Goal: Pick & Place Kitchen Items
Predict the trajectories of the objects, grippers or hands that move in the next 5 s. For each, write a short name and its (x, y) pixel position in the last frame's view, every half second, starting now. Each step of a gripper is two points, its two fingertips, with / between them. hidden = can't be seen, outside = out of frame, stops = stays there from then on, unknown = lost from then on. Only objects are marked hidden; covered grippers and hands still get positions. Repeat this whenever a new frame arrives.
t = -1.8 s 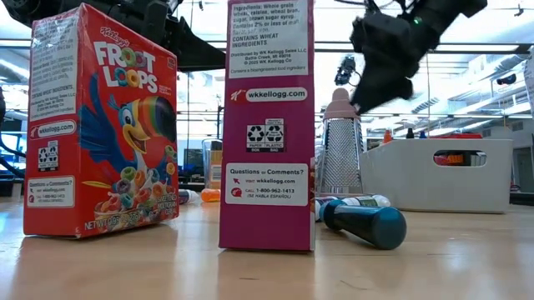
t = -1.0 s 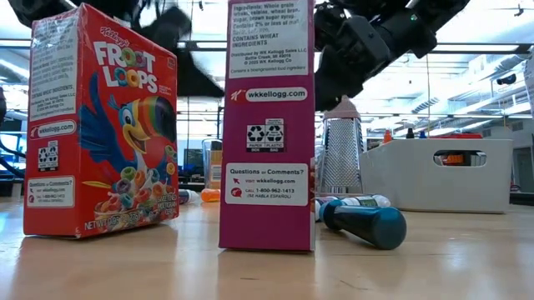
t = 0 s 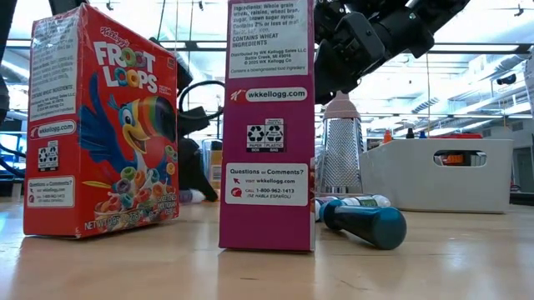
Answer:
robot's left gripper: (209, 196)/(215, 199) (214, 196)/(216, 197) (246, 154)/(249, 153) (277, 101)/(276, 97) (277, 104)/(278, 101) (276, 110)/(277, 107) (267, 130)/(271, 128) (264, 135)/(268, 134) (258, 129)/(261, 127) (204, 173)/(199, 171) (191, 203)/(184, 205)
robot's right gripper: (285, 97)/(281, 104) (284, 96)/(281, 104) (277, 95)/(277, 100) (276, 94)/(277, 99) (279, 99)/(279, 102) (283, 103)/(283, 107) (340, 107)/(340, 110) (413, 154)/(415, 155) (384, 144)/(388, 146) (318, 62)/(322, 67) (317, 61)/(320, 66)

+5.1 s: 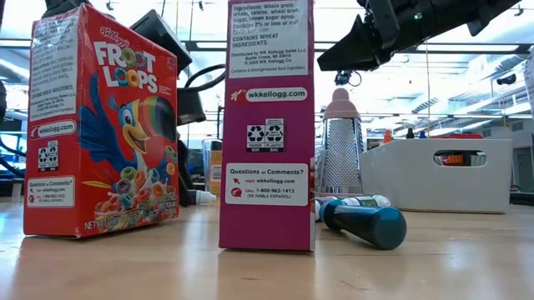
robot's left gripper: (195, 205)/(188, 210) (199, 201)/(197, 203) (264, 116)/(266, 116) (302, 51)/(304, 49) (299, 54)/(302, 54) (296, 56)/(300, 56) (286, 78)/(293, 78) (283, 87)/(290, 86) (283, 88)/(290, 87) (289, 86)/(294, 82) (281, 109)/(282, 102)
robot's right gripper: (318, 62)/(320, 67) (318, 62)/(320, 67) (314, 49)/(316, 57) (299, 43)/(297, 51) (298, 47)/(297, 52) (298, 51)/(298, 53) (341, 83)/(340, 86) (425, 149)/(427, 150) (427, 161)/(430, 162) (403, 124)/(405, 130) (356, 55)/(352, 65)

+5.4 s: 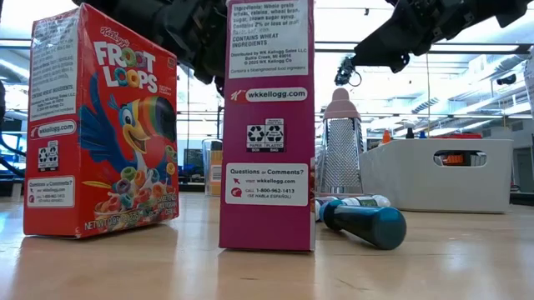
red Froot Loops box: (102, 125) (55, 190) (38, 193) stops
robot's left gripper: (284, 92)/(282, 80) (316, 127)/(318, 116) (303, 177)/(303, 176) (300, 208)/(301, 213) (313, 175)/(317, 177) (337, 82)/(342, 85) (338, 62)/(344, 65) stops
robot's right gripper: (354, 52)/(351, 62) (351, 43)/(348, 55) (351, 44)/(347, 54) (352, 44)/(348, 55) (351, 45)/(348, 57) (348, 59)/(352, 74) (348, 58)/(352, 74) (348, 59)/(350, 65) (348, 56)/(349, 65) (346, 54)/(349, 68) (347, 56)/(348, 62)

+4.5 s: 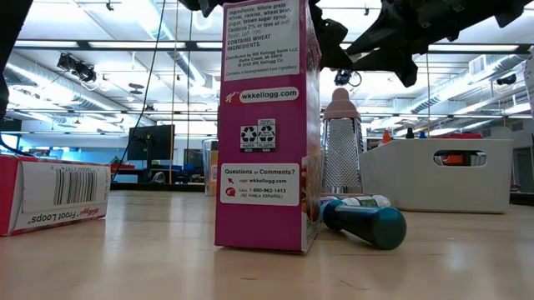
red food coloring bottle: (345, 61) (345, 62) (361, 89) (411, 128) hidden hidden hidden hidden hidden hidden hidden
robot's left gripper: (341, 59)/(347, 64) (341, 59)/(348, 64) (334, 68)/(346, 72) (332, 103)/(346, 99) (336, 107)/(349, 99) (335, 149)/(349, 145) (326, 186)/(336, 186) (308, 203)/(317, 206) (316, 190)/(319, 193) (236, 116)/(233, 121) (209, 79)/(203, 77)
robot's right gripper: (346, 54)/(349, 68) (347, 56)/(348, 62) (362, 79)/(363, 84) (421, 127)/(423, 130) (448, 165)/(450, 167) (431, 158)/(433, 161) (406, 129)/(405, 134) (360, 65)/(357, 72) (345, 32)/(338, 42) (329, 50)/(322, 63) (327, 120)/(320, 125)

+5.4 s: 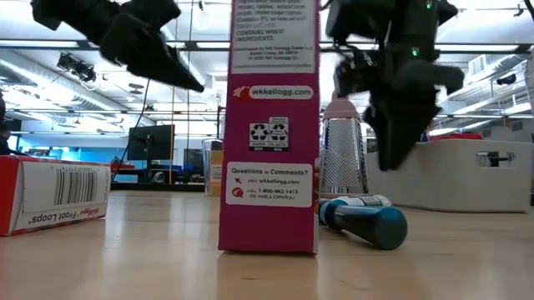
black food coloring bottle: (373, 203) (373, 203) (373, 203) (374, 203) (381, 203) (393, 203) (409, 204) (424, 203) (422, 184) (428, 128) (466, 133)
white plastic bin: (448, 175) (452, 175) (454, 175) (454, 175) (457, 175) (462, 175) (461, 175) (454, 175) stops
robot's right gripper: (394, 166)/(384, 168) (372, 167)/(375, 169) (357, 181)/(372, 186) (368, 195)/(382, 197) (362, 195)/(374, 197) (372, 190)/(379, 192) (386, 198)/(391, 200) (424, 203)/(421, 202) (413, 187)/(411, 187) (429, 116)/(427, 115) (471, 145)/(471, 144)

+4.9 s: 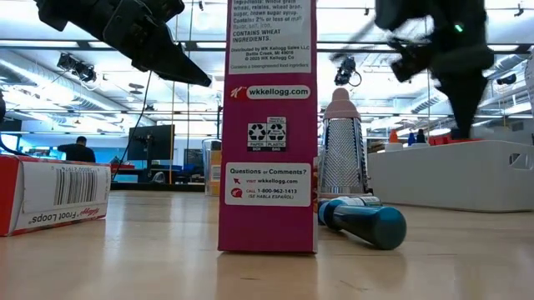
robot's left gripper: (210, 82)/(206, 78) (217, 70)/(214, 65) (228, 37)/(229, 32) stops
robot's right gripper: (463, 132)/(463, 131) (474, 153)/(472, 151) (488, 108)/(487, 115) outside/(529, 79) outside/(519, 83) outside outside outside outside outside outside

